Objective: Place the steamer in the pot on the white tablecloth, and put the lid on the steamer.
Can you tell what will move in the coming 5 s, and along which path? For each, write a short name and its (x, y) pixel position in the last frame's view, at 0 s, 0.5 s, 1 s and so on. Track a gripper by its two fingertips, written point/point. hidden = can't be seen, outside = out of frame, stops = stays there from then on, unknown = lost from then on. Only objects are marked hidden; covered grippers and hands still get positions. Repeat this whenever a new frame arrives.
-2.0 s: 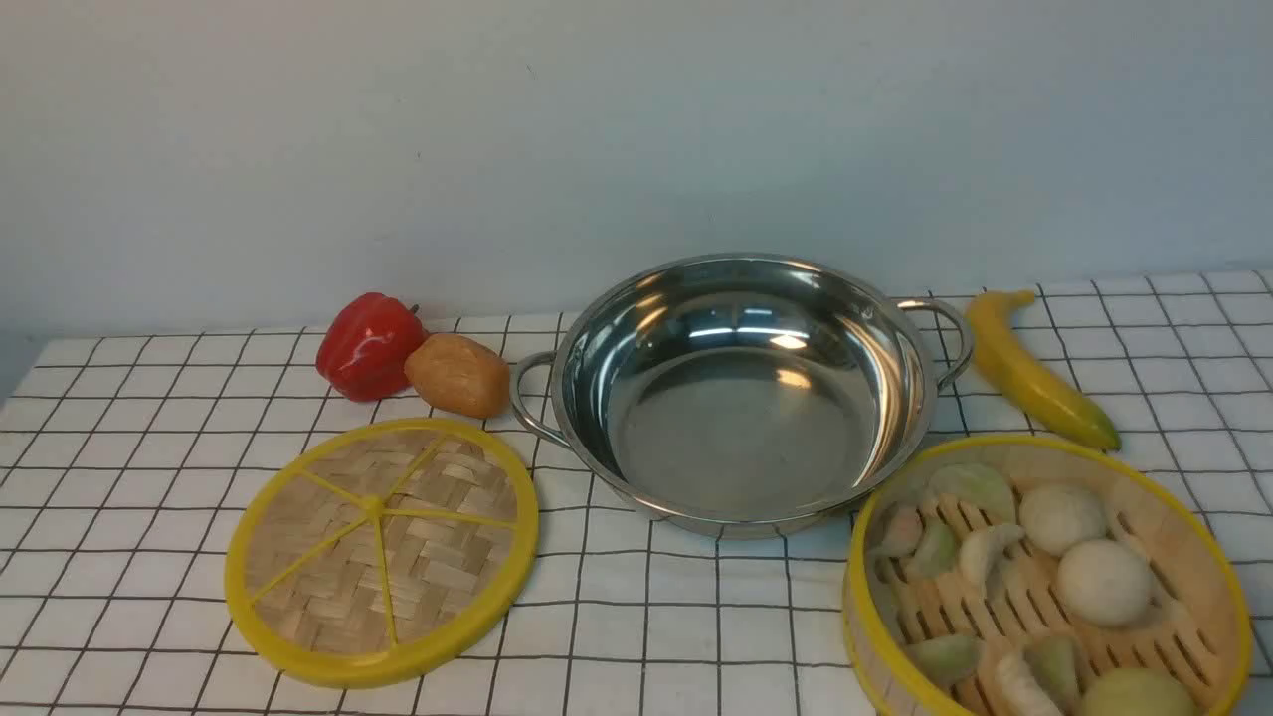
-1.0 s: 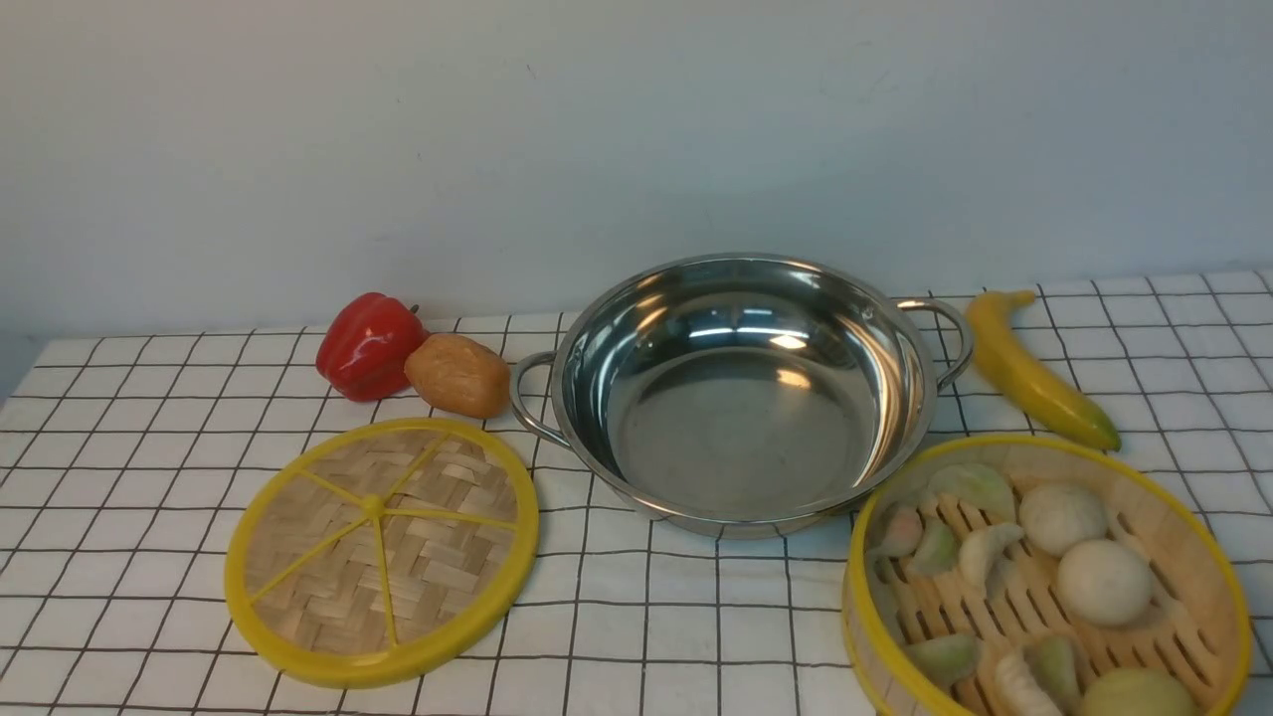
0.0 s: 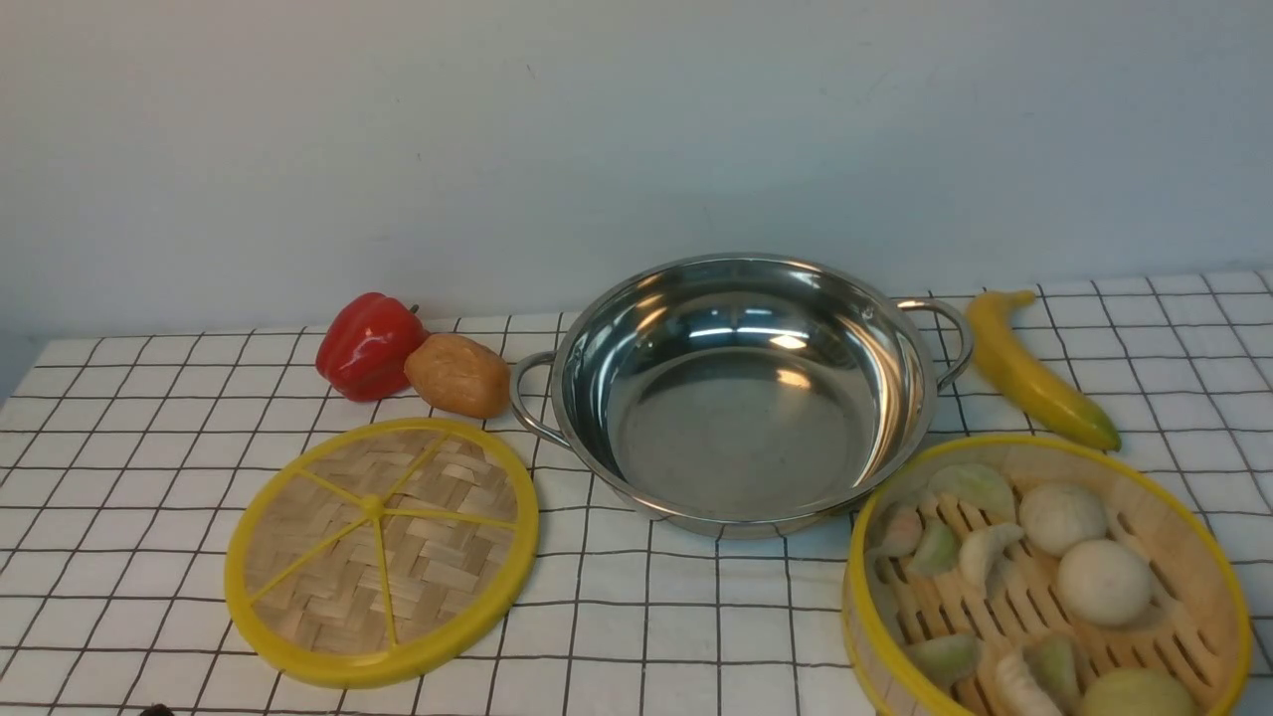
bamboo steamer with dumplings: (1046, 601) (1046, 601) (1046, 601) (1046, 601) (1046, 601) (1046, 601) (1046, 601) (1046, 601) (1046, 601) (1064, 626) (1094, 648)
left gripper: (163, 710)/(151, 708) (149, 680)/(113, 660) (62, 632)/(16, 621) outside (211, 374)/(199, 338) (143, 605)/(111, 607) (195, 632)/(127, 636) (196, 624)/(132, 628) (199, 621)/(135, 624) (203, 611)/(139, 615) (203, 611)/(139, 615)
right gripper: outside outside outside outside outside outside (1249, 565)/(1271, 565) (1223, 599)/(1267, 593) (1211, 622)/(1257, 617) (1225, 634)/(1265, 626) (1261, 664)/(1271, 652)

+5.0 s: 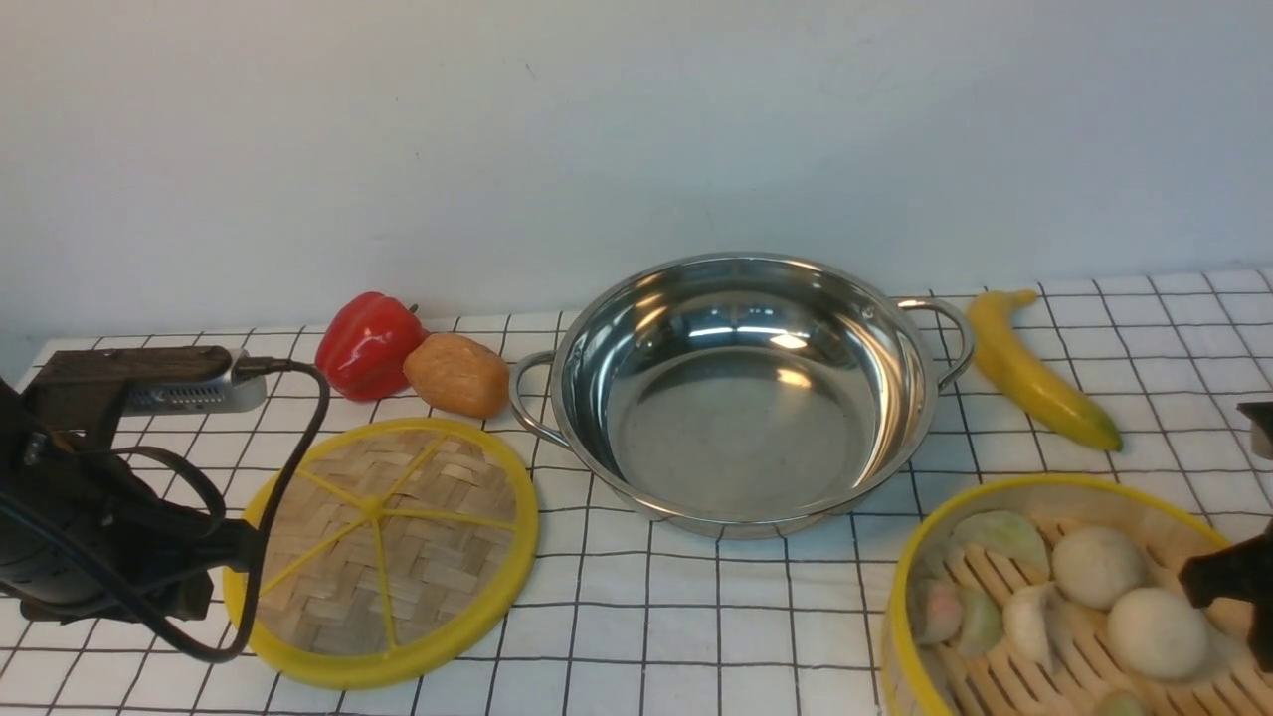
bamboo steamer with dumplings: (1094, 648) (1074, 499) (1054, 350) (890, 272) (769, 307) (752, 342) (743, 361) stops
left gripper: (203, 611)/(139, 615) (205, 611)/(142, 615) (208, 611)/(144, 615) (224, 608)/(161, 612) (243, 602)/(181, 607) (249, 599)/(187, 605) stops
right gripper: (1261, 664)/(1271, 652) (1244, 513)/(1269, 502) (1226, 363)/(1266, 351) (1045, 271)/(1081, 258) (904, 295)/(931, 282) (880, 328)/(905, 316) (868, 346)/(892, 333) (864, 356)/(888, 342) stops

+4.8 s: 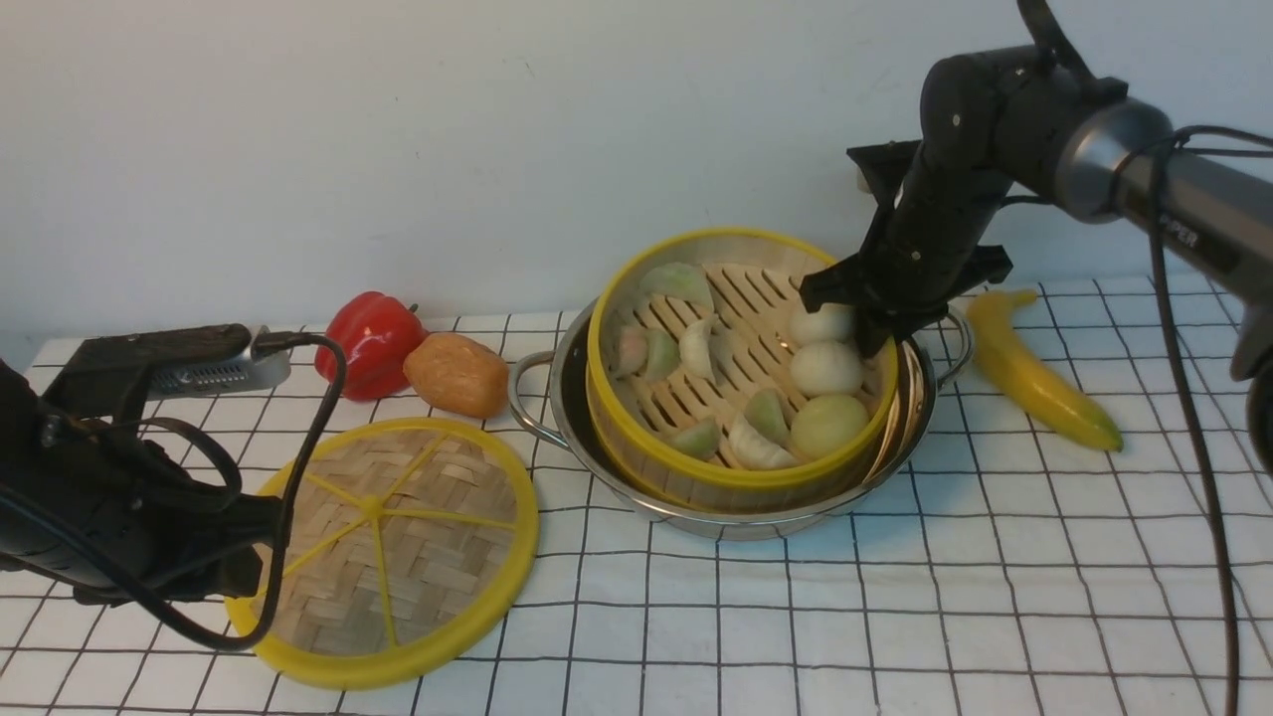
left gripper: (251, 591)/(189, 597) (251, 591)/(189, 597) (251, 591)/(189, 597) (251, 591)/(189, 597) (251, 591)/(189, 597) (251, 591)/(189, 597) (251, 591)/(189, 597) (251, 591)/(189, 597) (257, 559)/(200, 565) (295, 527)/(244, 536) (370, 490)/(321, 500)
right gripper: (867, 356)/(891, 342) (867, 356)/(891, 342) (867, 356)/(891, 342) (867, 358)/(891, 345) (866, 360)/(892, 348) (862, 357)/(895, 345) (858, 351)/(900, 341) (849, 342)/(901, 332) (860, 251)/(923, 241) outside outside

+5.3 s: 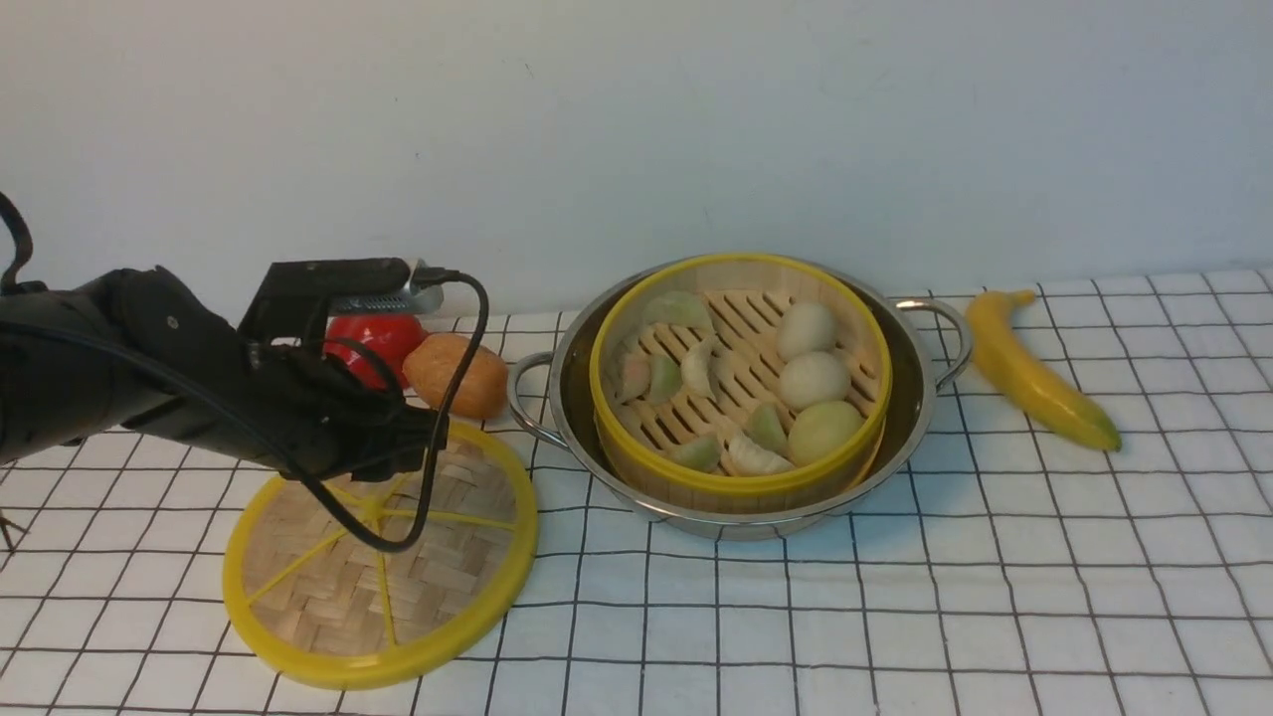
woven lid with yellow rim: (382, 549) (382, 549) (372, 517) (341, 422) (483, 358) (692, 334) (724, 339) (735, 351) stops
left gripper: (414, 469)/(366, 479) (387, 487)/(344, 491) (378, 480)/(355, 482) (350, 382)/(327, 381) (490, 320)/(468, 317) (696, 303)/(674, 299) (728, 314)/(706, 310) (739, 329)/(717, 325) (749, 338)/(727, 334) stops

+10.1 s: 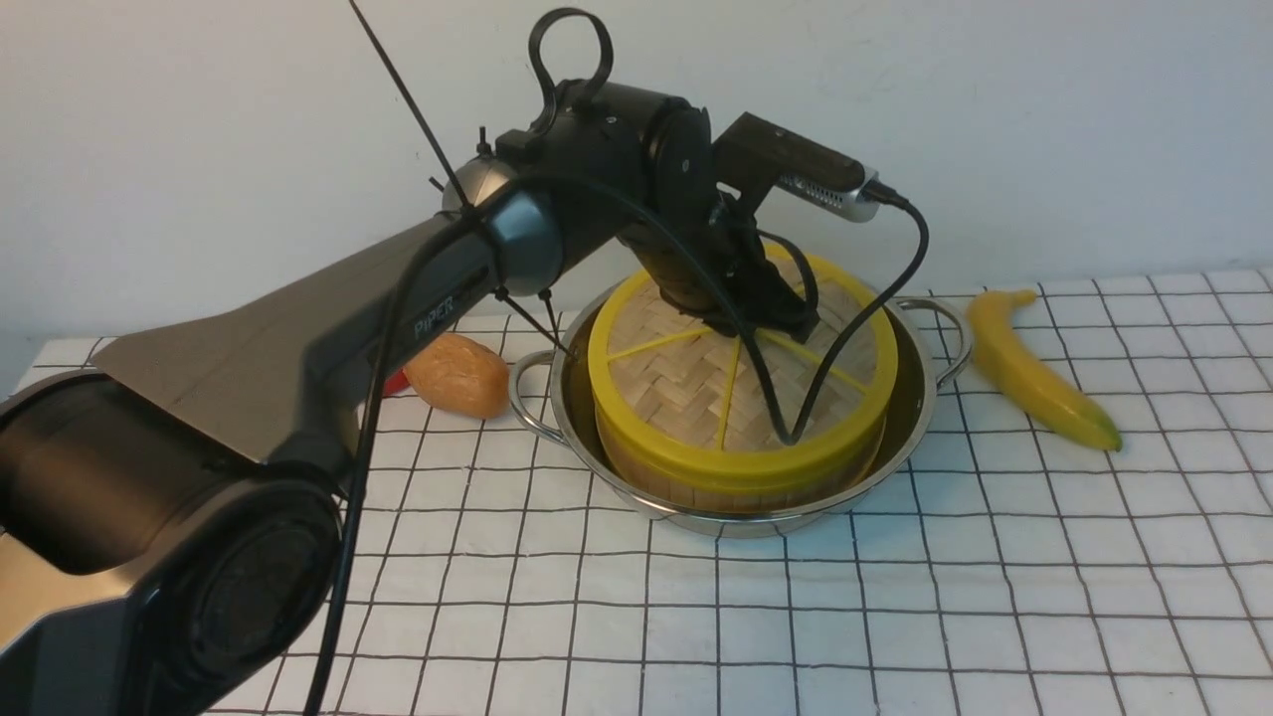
left gripper: (752, 334)/(726, 330) (744, 290)/(702, 283) (737, 245)/(679, 235) (686, 162)/(609, 156) (542, 190)/(469, 205) (407, 381)/(369, 398) (350, 430)/(328, 410) (159, 605)/(129, 597) (44, 710)/(10, 710) outside outside

